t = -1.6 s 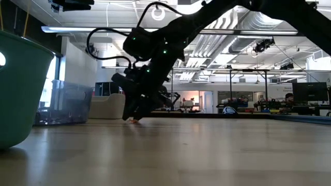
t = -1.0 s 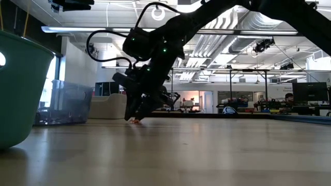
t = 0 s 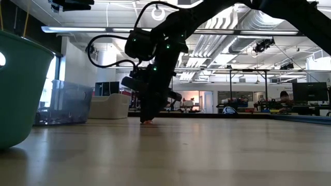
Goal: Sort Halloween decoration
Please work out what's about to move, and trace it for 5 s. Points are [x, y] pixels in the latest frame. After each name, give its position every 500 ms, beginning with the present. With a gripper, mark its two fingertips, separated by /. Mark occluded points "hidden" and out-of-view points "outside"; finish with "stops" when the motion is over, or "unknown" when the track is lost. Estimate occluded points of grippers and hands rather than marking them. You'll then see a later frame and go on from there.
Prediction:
small orange pumpkin decoration: [148, 122] [149, 119] [151, 117] [136, 99] [121, 82] [117, 80] [116, 82] [116, 83] hidden hidden hidden
beige plastic bin: [108, 106] [108, 106] [108, 106] [108, 106] [108, 106] [108, 106] [108, 106] [108, 106] [108, 106] [108, 106] [121, 93]
robot's right gripper: [148, 128]/[151, 128] [149, 128]/[149, 128] [147, 118]/[147, 118] [126, 97]/[126, 97] [115, 73]/[115, 73] [113, 80]/[113, 80] [114, 80]/[114, 80] [113, 80]/[113, 80] [108, 79]/[112, 81] [111, 83]/[120, 87] [132, 102]/[136, 102]

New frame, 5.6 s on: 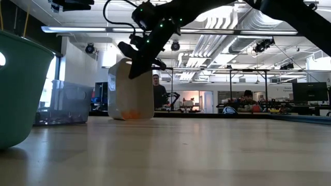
beige plastic bin: [131, 90] [130, 90] [129, 90] [128, 89] [119, 97] [111, 106] stops
robot's right gripper: [130, 78]/[131, 78] [129, 76]/[129, 76] [124, 71]/[125, 71] [123, 69]/[123, 69] [124, 69]/[124, 70] [124, 70]/[124, 70] [126, 72]/[126, 72] [154, 63]/[154, 63] [224, 21]/[224, 21] [313, 71]/[314, 71] outside

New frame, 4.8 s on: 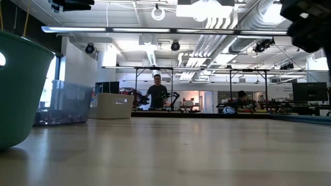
black cutout decoration: hidden hidden hidden hidden hidden hidden hidden [228, 30] [147, 1] [39, 1] [19, 6]
robot's right gripper: outside outside outside outside outside outside outside [222, 41]/[222, 42] outside outside outside

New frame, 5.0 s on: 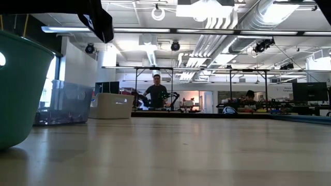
robot's right gripper: outside outside [52, 3]/[66, 21] [145, 13]/[149, 25] [127, 31]/[132, 43] [210, 69]/[214, 79] outside outside outside outside outside

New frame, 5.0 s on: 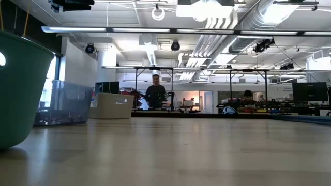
small orange decoration: hidden hidden hidden [215, 23] [195, 30] [167, 45] [146, 57] [133, 65] [122, 72] [113, 78] hidden
robot's right gripper: outside outside outside [237, 9]/[237, 9] [200, 31]/[200, 31] [167, 44]/[167, 44] [145, 58]/[145, 58] [137, 65]/[137, 65] [118, 67]/[118, 67] [116, 79]/[116, 79] [124, 90]/[124, 90]

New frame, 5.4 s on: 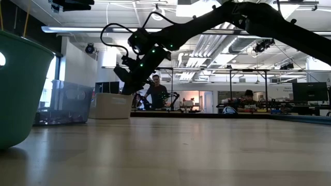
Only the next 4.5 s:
robot's right gripper: [122, 97]/[122, 97] [120, 95]/[120, 95] [117, 94]/[121, 94] [116, 91]/[121, 92] [120, 83]/[125, 84] [113, 71]/[117, 73] [99, 51]/[104, 54] [110, 60]/[114, 65] [151, 51]/[154, 55] [189, 44]/[191, 51]

